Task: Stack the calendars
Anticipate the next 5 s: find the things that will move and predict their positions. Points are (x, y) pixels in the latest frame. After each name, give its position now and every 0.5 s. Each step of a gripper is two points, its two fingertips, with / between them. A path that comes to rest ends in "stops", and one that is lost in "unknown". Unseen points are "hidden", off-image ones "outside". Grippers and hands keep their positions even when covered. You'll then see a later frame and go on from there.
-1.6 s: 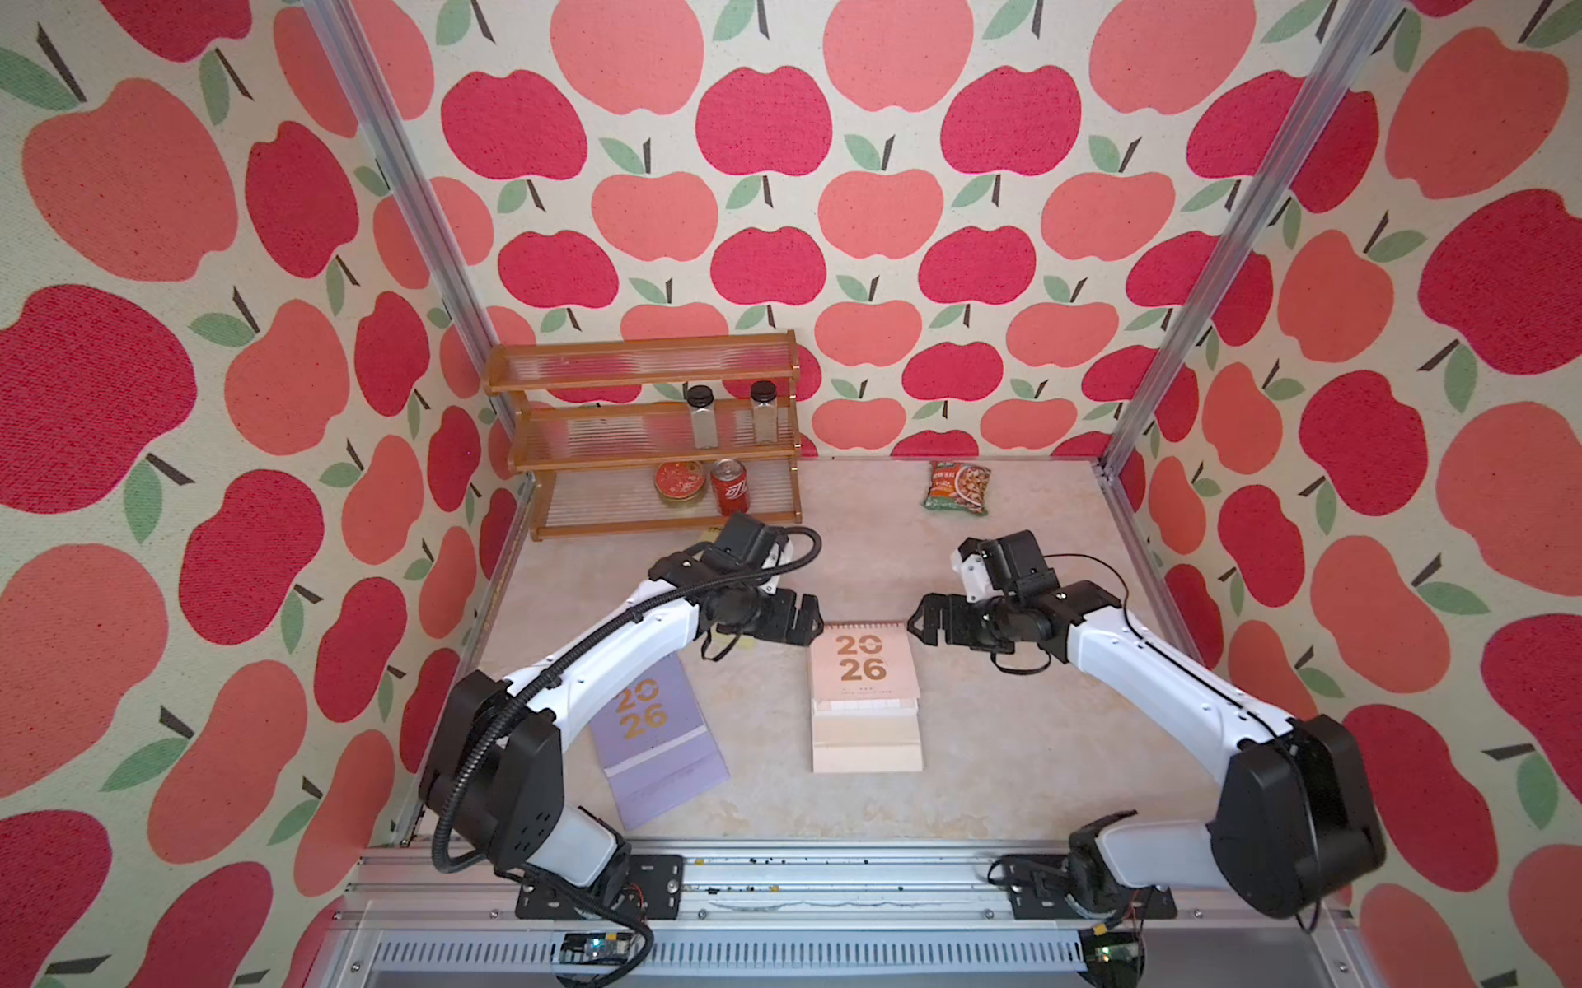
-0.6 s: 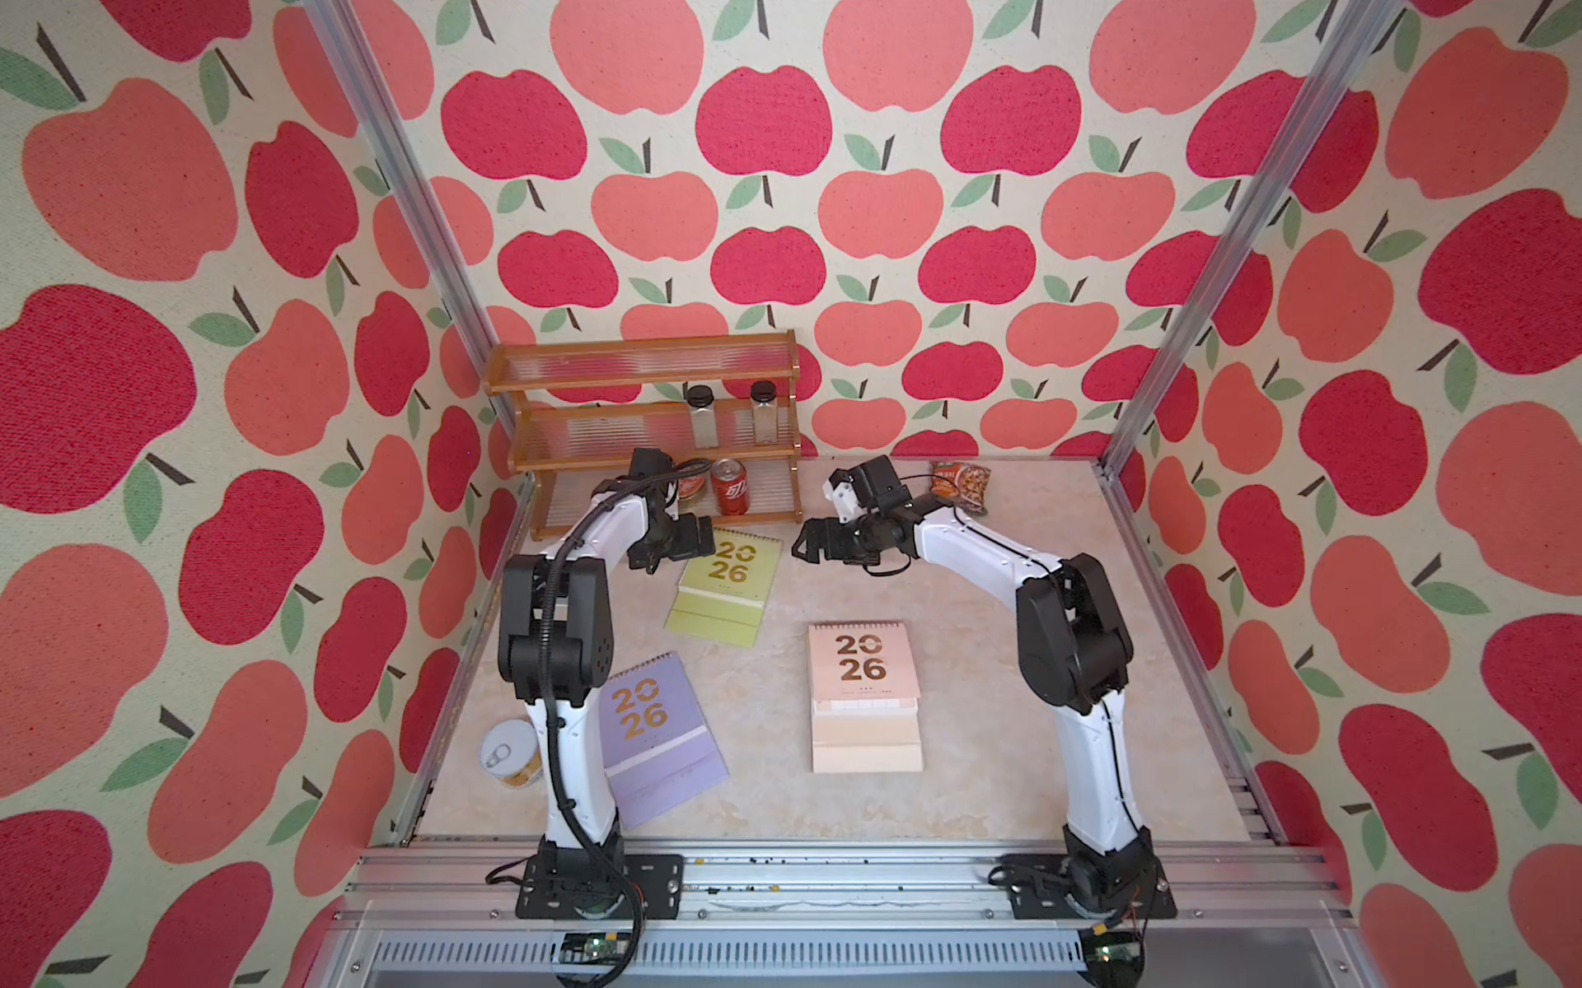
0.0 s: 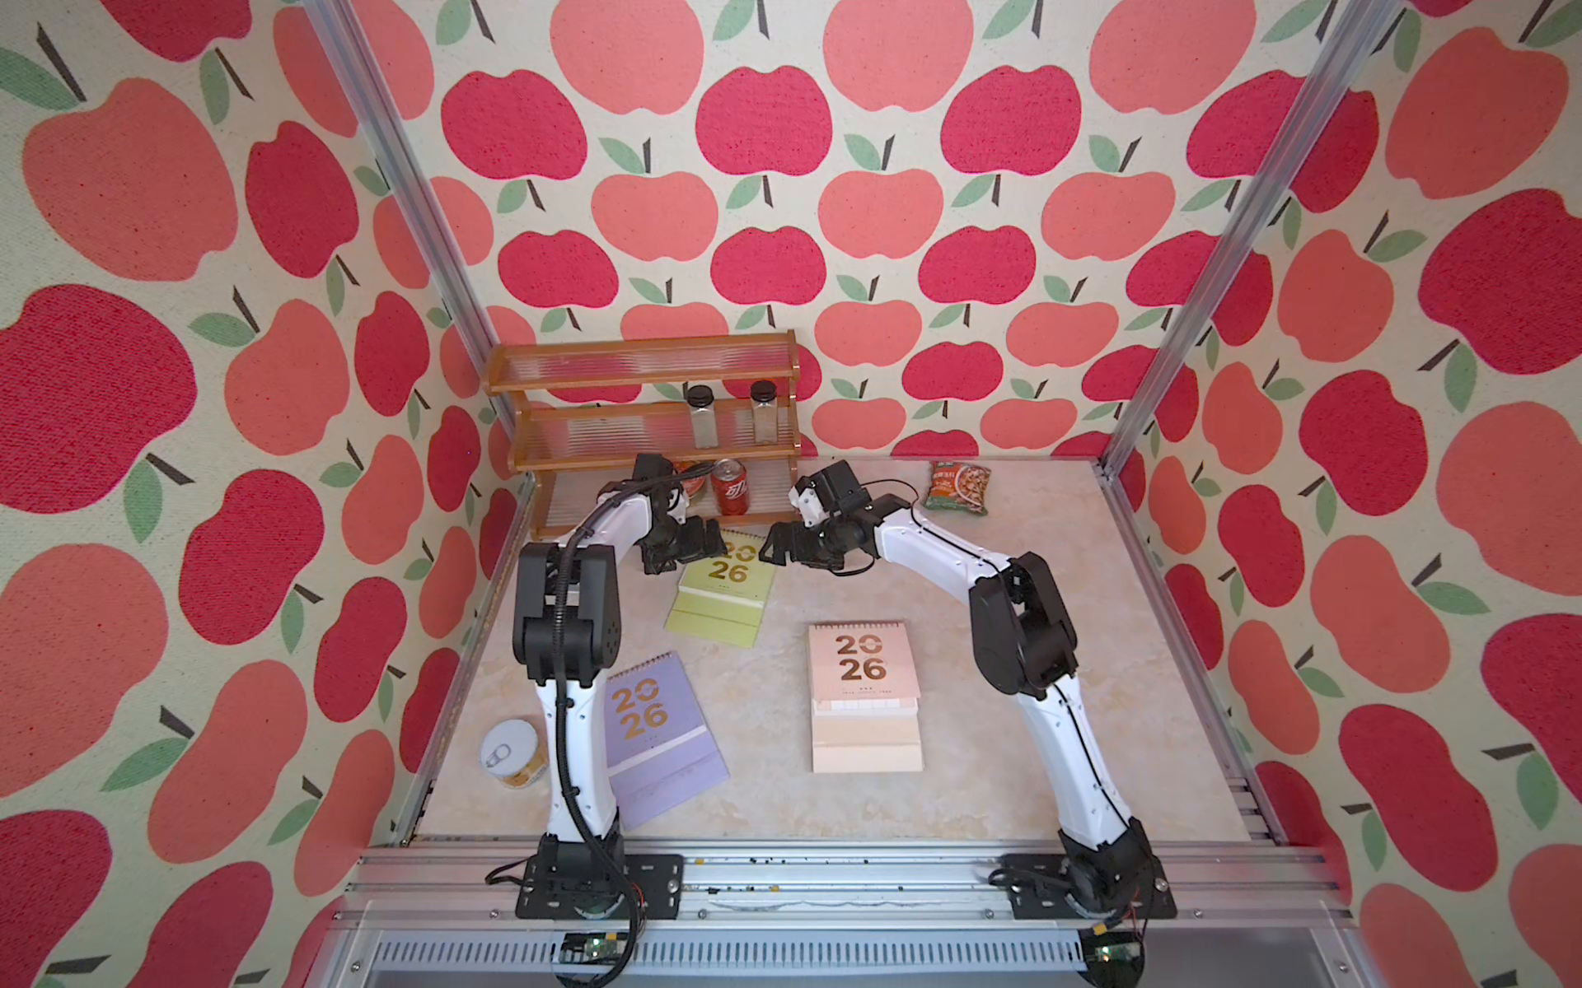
green 2026 desk calendar: (727, 585) (734, 588) (740, 589) (738, 581) (734, 574) (742, 575) (754, 577) (810, 573) (850, 658) (863, 680) (865, 687)
robot's left gripper: (678, 567)/(725, 553) (700, 568)/(744, 553) (706, 572)/(746, 552) (703, 572)/(739, 550) (702, 573)/(738, 550) (717, 578)/(751, 555) (717, 576)/(750, 552) (719, 519)/(762, 511) (747, 526)/(792, 527) stops
robot's right gripper: (760, 556)/(800, 560) (746, 571)/(786, 577) (752, 562)/(788, 573) (756, 552)/(783, 566) (748, 531)/(769, 543) (742, 554)/(760, 563) (756, 565)/(760, 567) (821, 553)/(824, 555) (860, 637)/(863, 639) (871, 660)/(874, 663) (874, 667)/(877, 670)

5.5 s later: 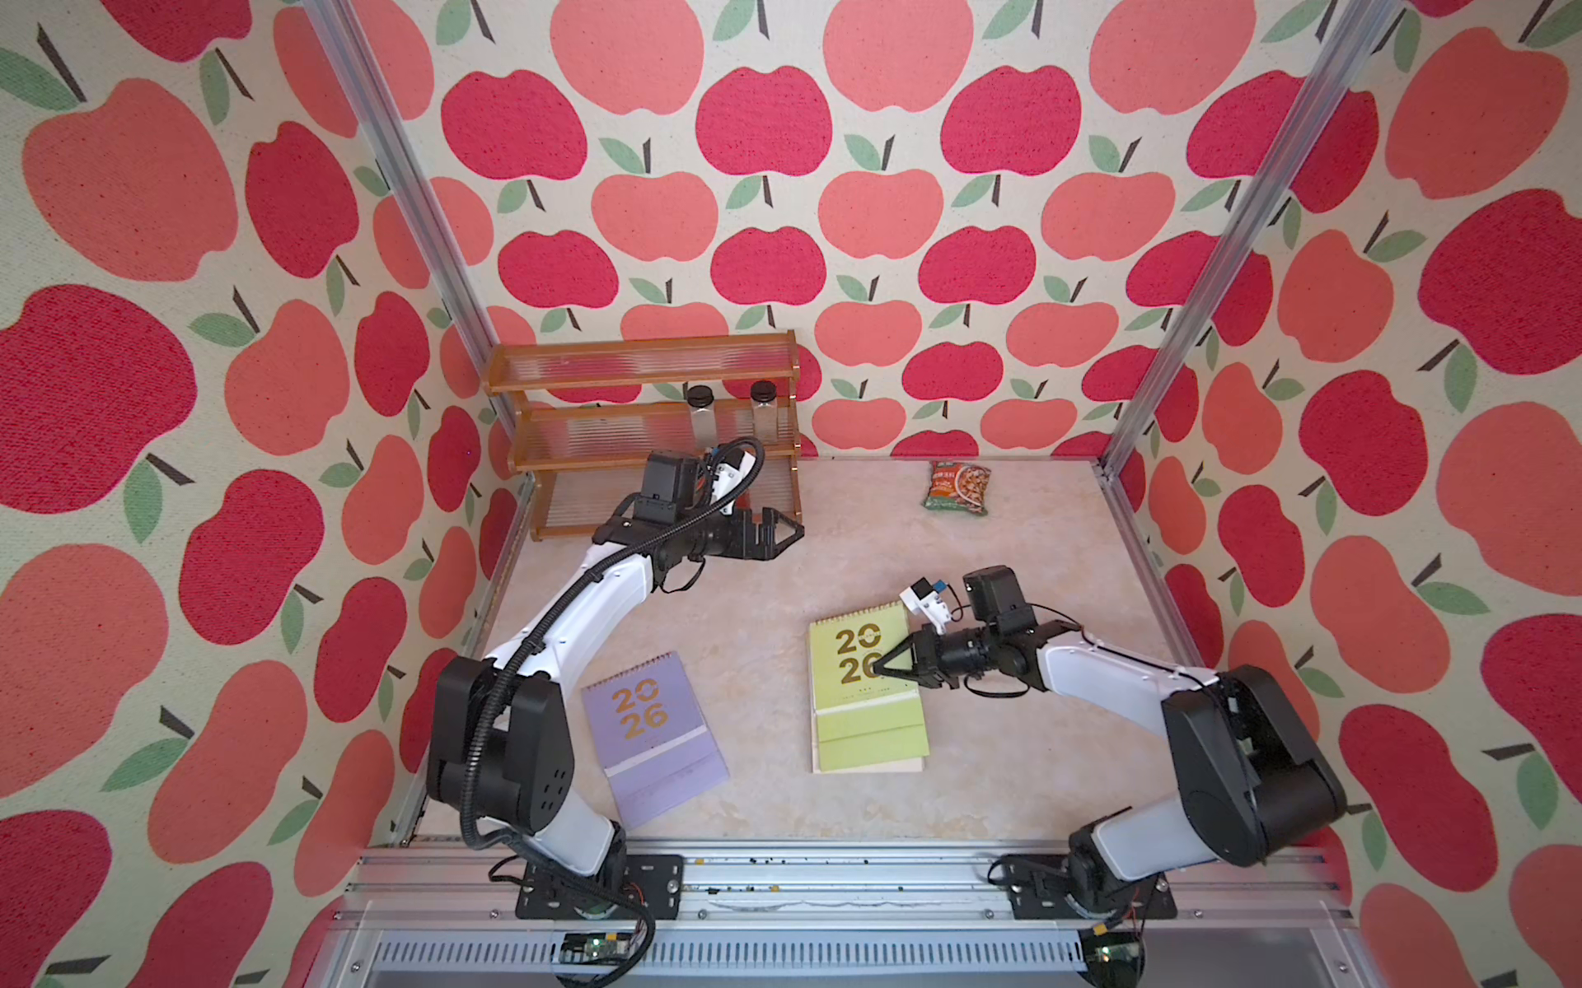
robot's left gripper: (755, 529)/(800, 531) (757, 532)/(802, 536) (757, 533)/(802, 536) (756, 537)/(801, 540) (756, 538)/(801, 541) (758, 539)/(802, 542) (748, 551)/(794, 552) (643, 607)/(697, 583) (610, 706)/(656, 655) (586, 749)/(636, 696) (592, 749)/(641, 697)
robot's right gripper: (876, 668)/(879, 670) (896, 669)/(918, 676) (898, 673)/(924, 676) (893, 673)/(918, 674) (895, 685)/(920, 686) (891, 694)/(916, 695) (896, 680)/(937, 679) (806, 619)/(848, 603) (736, 637)/(774, 616) (704, 662)/(740, 643) (698, 671)/(733, 655)

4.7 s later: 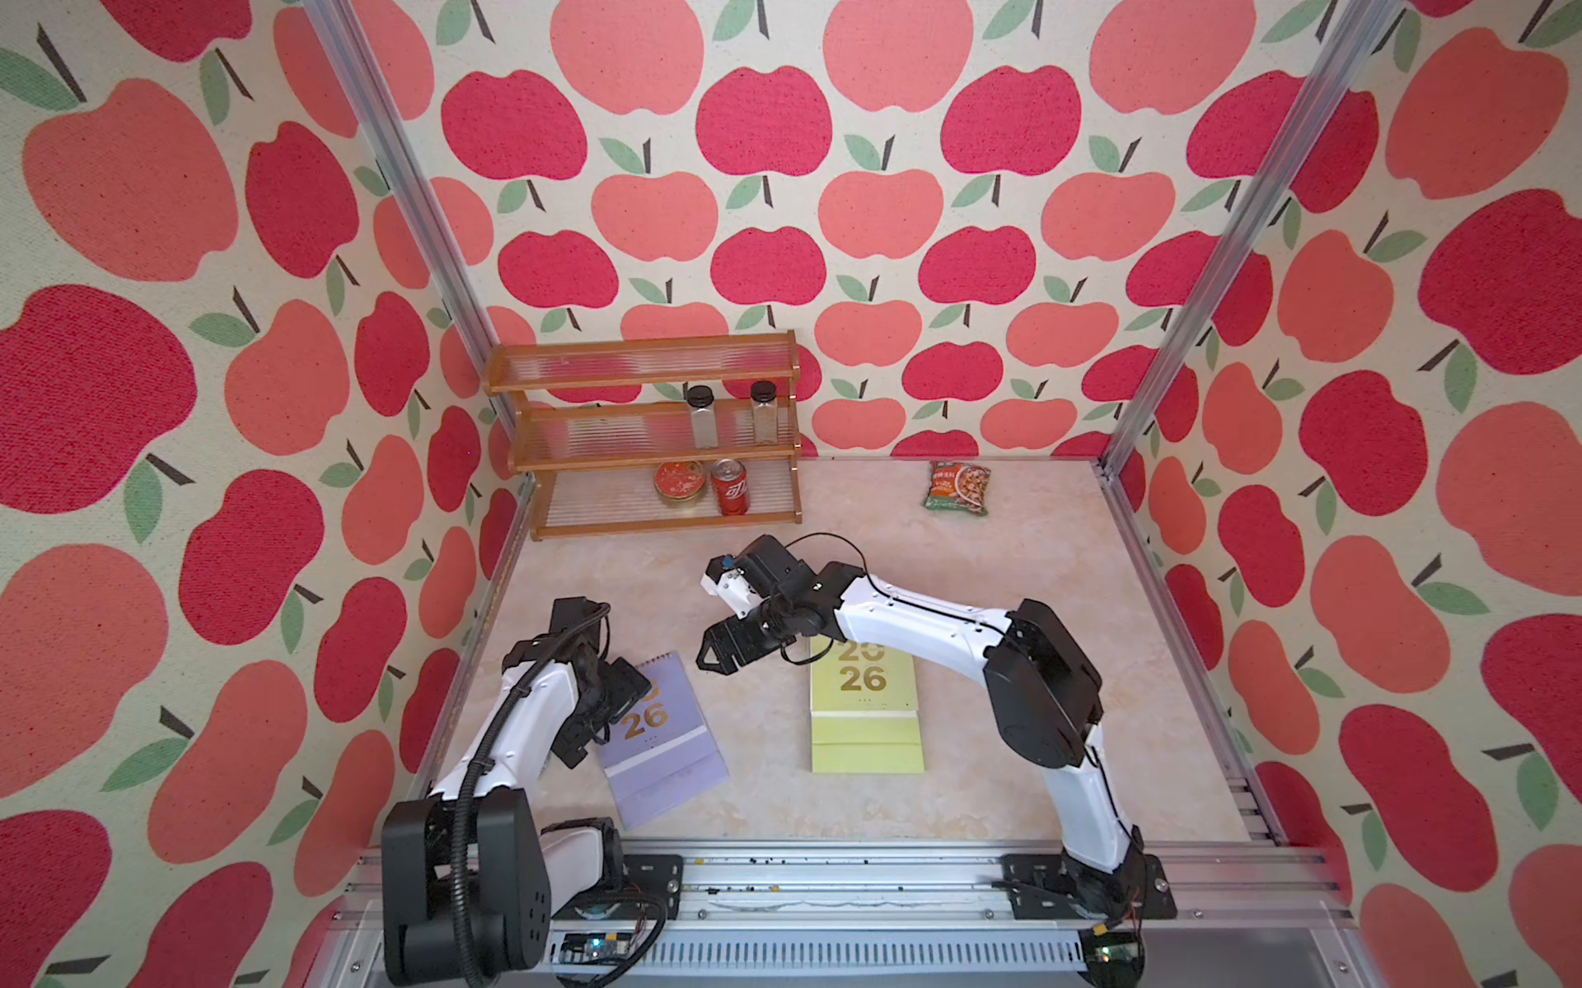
purple 2026 desk calendar: (653, 739) (660, 736) (679, 722) (685, 703) (685, 688) (686, 683) (689, 678) (697, 665) (707, 647) (709, 610) (711, 573)
robot's left gripper: (585, 751)/(635, 699) (601, 742)/(648, 690) (624, 718)/(662, 664) (636, 692)/(672, 641) (638, 680)/(674, 631) (641, 675)/(677, 628) (643, 673)/(679, 628) (658, 670)/(694, 627) (643, 645)/(682, 606) (608, 577)/(650, 547) (639, 553)/(675, 537)
robot's right gripper: (699, 663)/(734, 646) (693, 675)/(728, 662) (690, 687)/(723, 679) (700, 670)/(732, 667) (698, 644)/(726, 645) (699, 639)/(729, 640) (709, 635)/(727, 637) (696, 638)/(702, 639) (701, 623)/(703, 624) (727, 566)/(729, 566) (722, 568)/(724, 568)

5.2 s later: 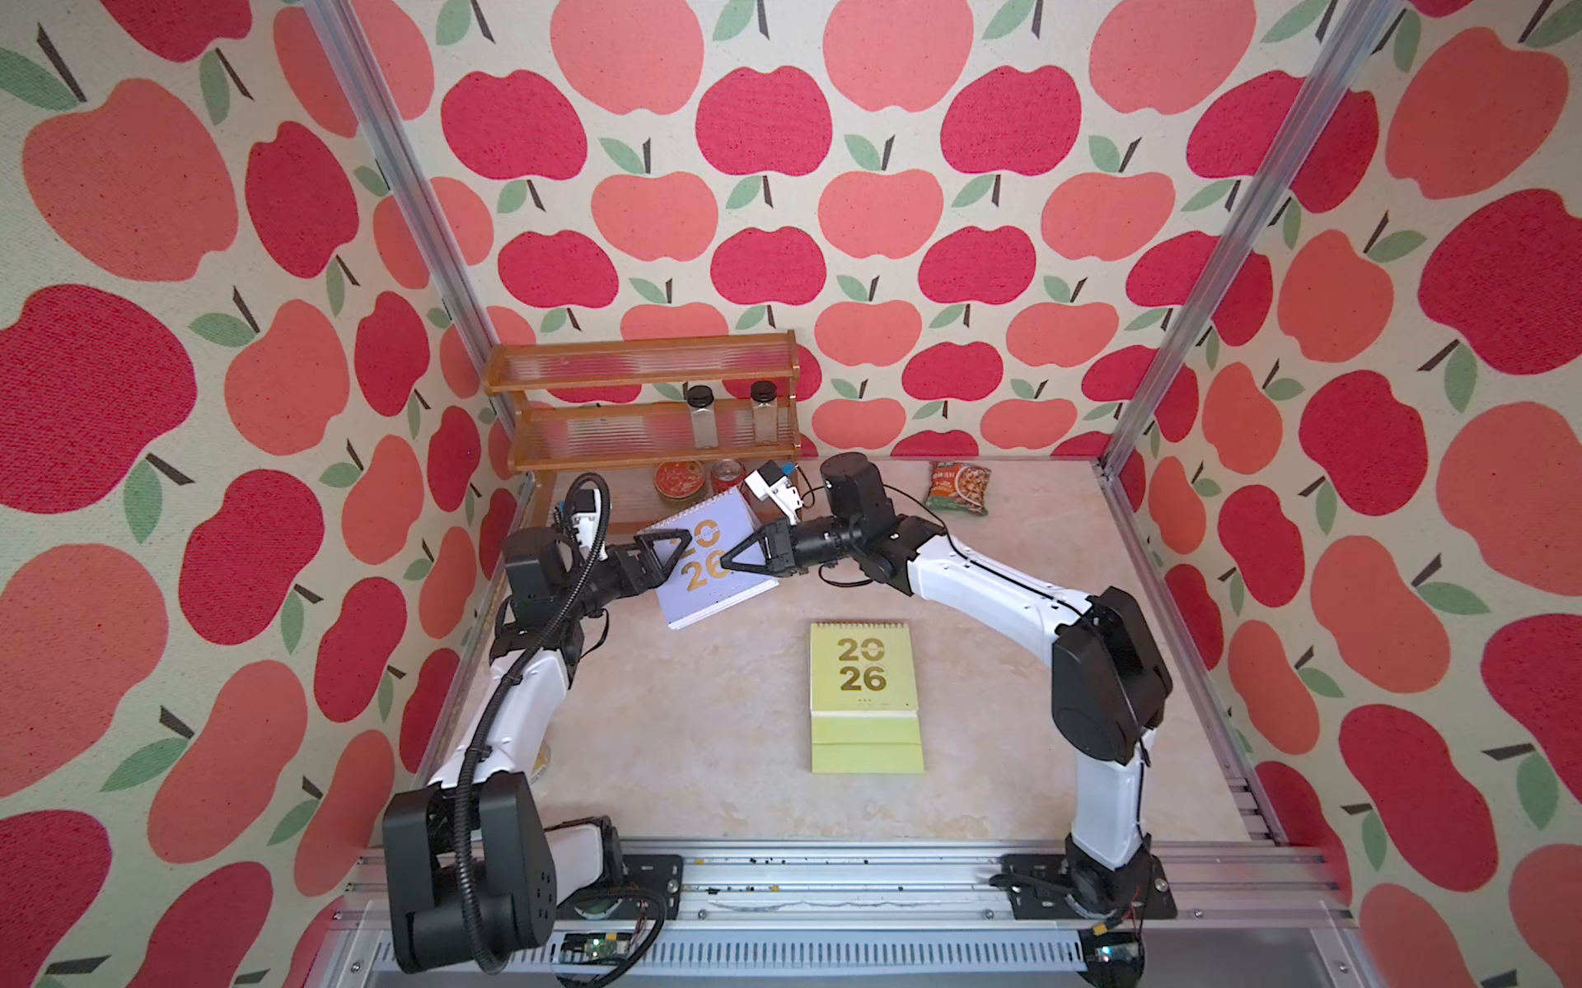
purple 2026 desk calendar: (712, 558) (732, 548) (737, 553) (733, 555) (740, 561) (755, 563) (770, 564) (797, 593) (848, 661) (861, 679) (866, 686)
robot's left gripper: (654, 546)/(687, 537) (680, 534)/(705, 535) (694, 529)/(703, 529) (699, 531)/(702, 531) (697, 533)/(700, 533) (716, 529)/(718, 529) (742, 533)/(743, 534) (742, 525)/(752, 527) (710, 501)/(753, 506) (718, 503)/(759, 510) (725, 508)/(766, 514)
robot's right gripper: (723, 561)/(724, 561) (738, 538)/(738, 539) (744, 532)/(745, 533) (747, 540)/(750, 542) (797, 526)/(806, 532) (808, 539)/(816, 541) (795, 534)/(798, 533) (803, 534)/(804, 534) (863, 615)/(866, 616) (869, 648)/(872, 650) (878, 647)/(880, 649)

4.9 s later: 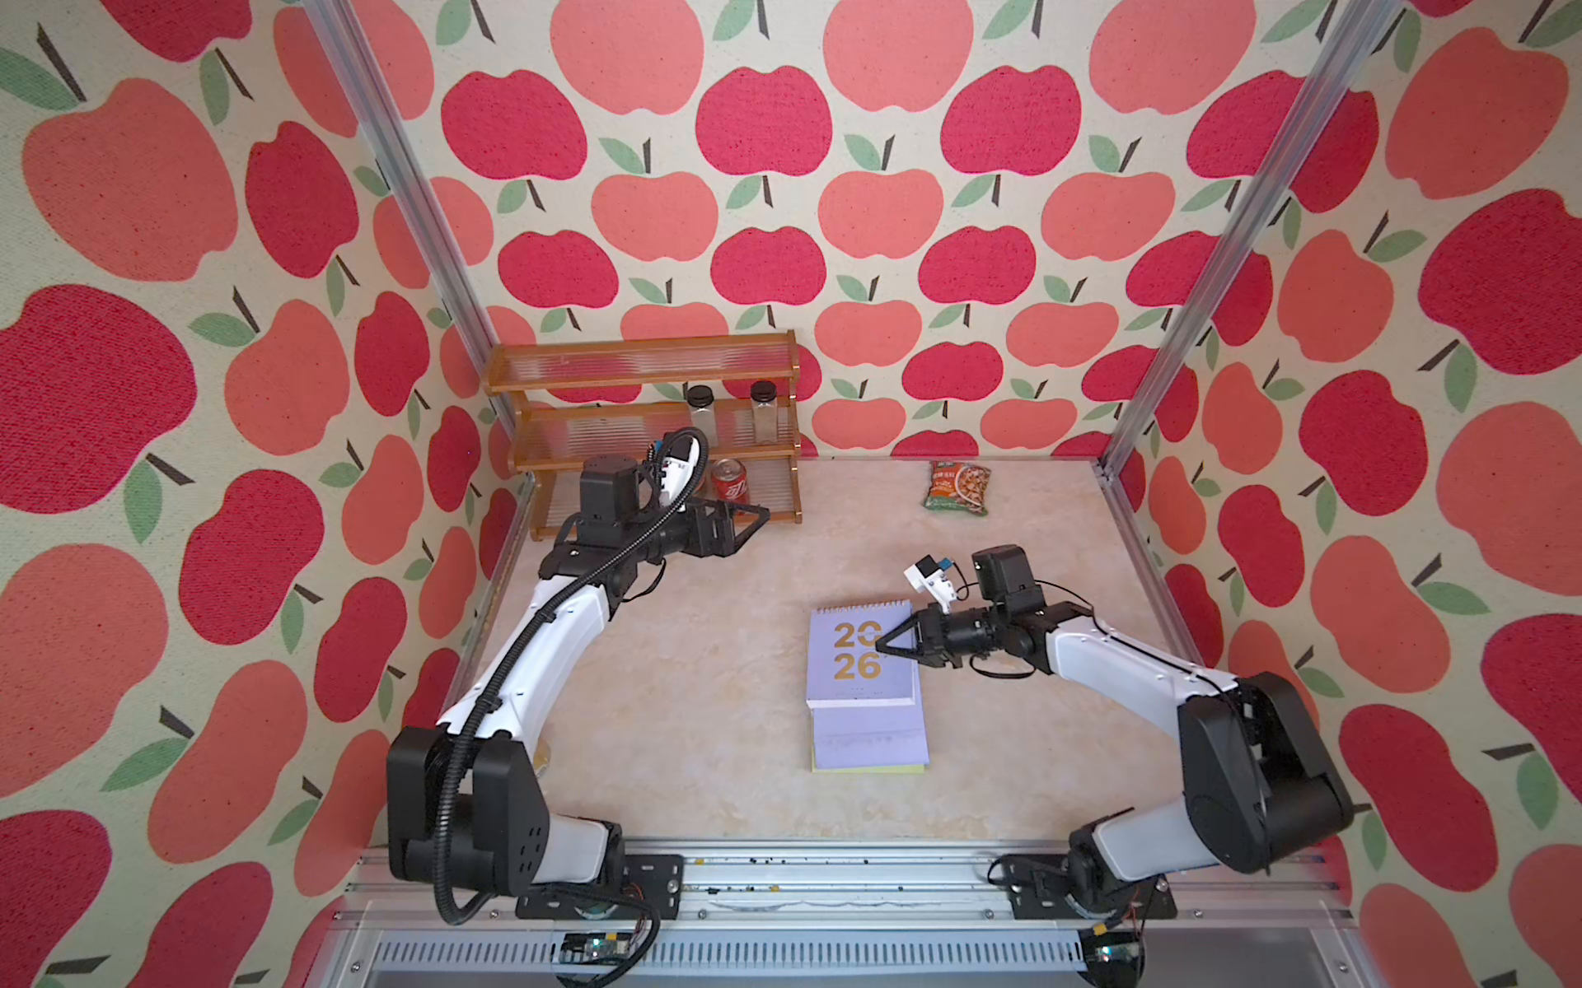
robot's right gripper: (877, 646)/(880, 648) (878, 655)/(881, 657) (885, 659)/(898, 666) (904, 660)/(932, 669) (893, 673)/(924, 679) (888, 666)/(919, 672) (892, 696)/(925, 702) (886, 701)/(920, 706) (880, 716)/(934, 711) (861, 764)/(895, 703) (856, 804)/(866, 730)

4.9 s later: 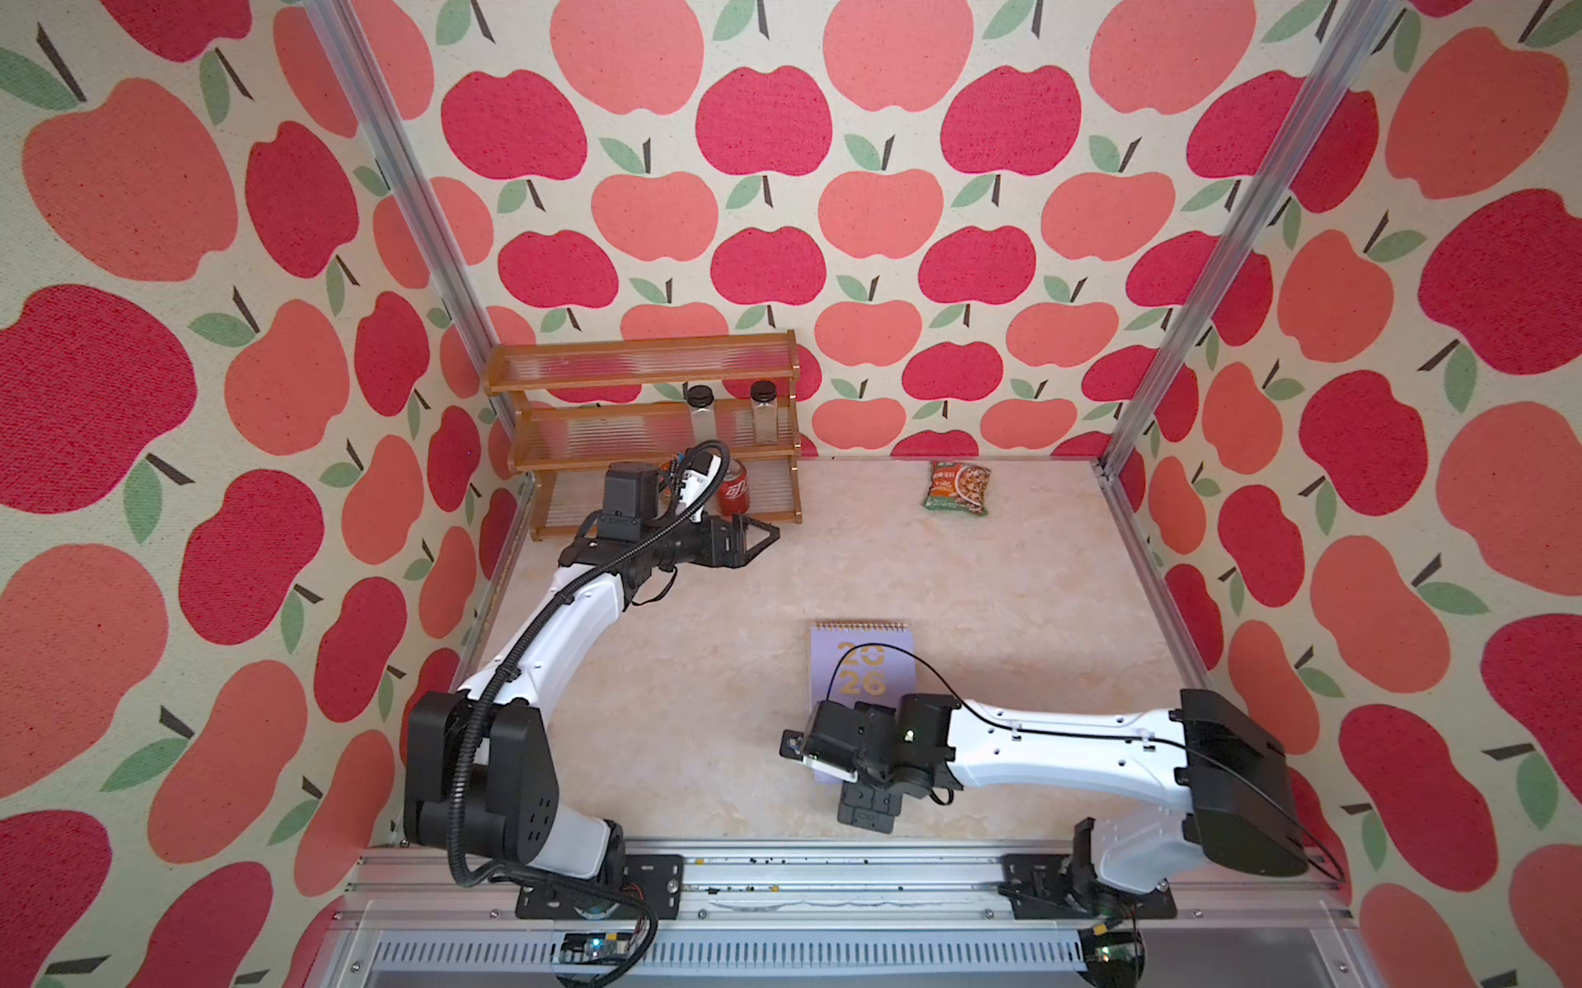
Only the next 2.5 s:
robot's left gripper: (735, 529)/(776, 533) (735, 528)/(775, 533) (734, 527)/(775, 533) (684, 515)/(736, 519) (587, 596)/(649, 583) (571, 608)/(631, 594)
robot's right gripper: (855, 804)/(866, 730) (858, 792)/(866, 720) (859, 786)/(867, 714) (878, 653)/(925, 606) (1012, 593)/(1074, 594) (1007, 605)/(1065, 604)

